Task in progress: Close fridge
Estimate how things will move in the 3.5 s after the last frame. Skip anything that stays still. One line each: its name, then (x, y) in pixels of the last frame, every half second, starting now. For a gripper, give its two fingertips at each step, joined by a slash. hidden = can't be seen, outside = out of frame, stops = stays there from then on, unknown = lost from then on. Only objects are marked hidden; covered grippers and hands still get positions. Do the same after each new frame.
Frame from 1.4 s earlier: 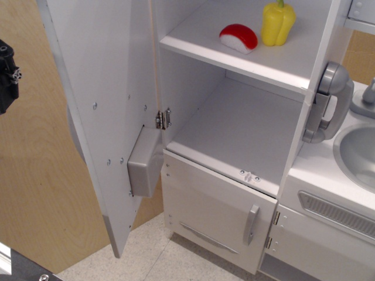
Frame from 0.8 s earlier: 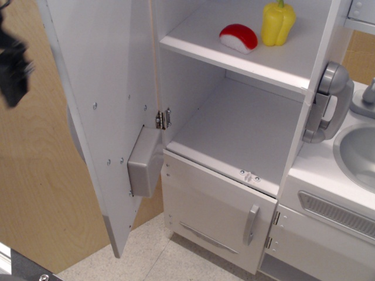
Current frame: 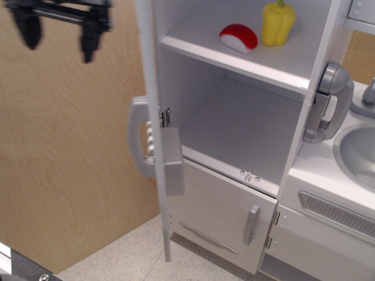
white fridge door: (156, 121) (181, 114) (203, 106) (218, 99) (228, 93) (234, 89) (237, 87) (237, 87)
black robot gripper: (32, 49)/(88, 63) (85, 53)/(136, 64) (125, 54)/(171, 63) (139, 49)/(183, 55) (148, 43)/(190, 47) (154, 41)/(195, 43) (146, 47)/(189, 49) (120, 66)/(168, 71)

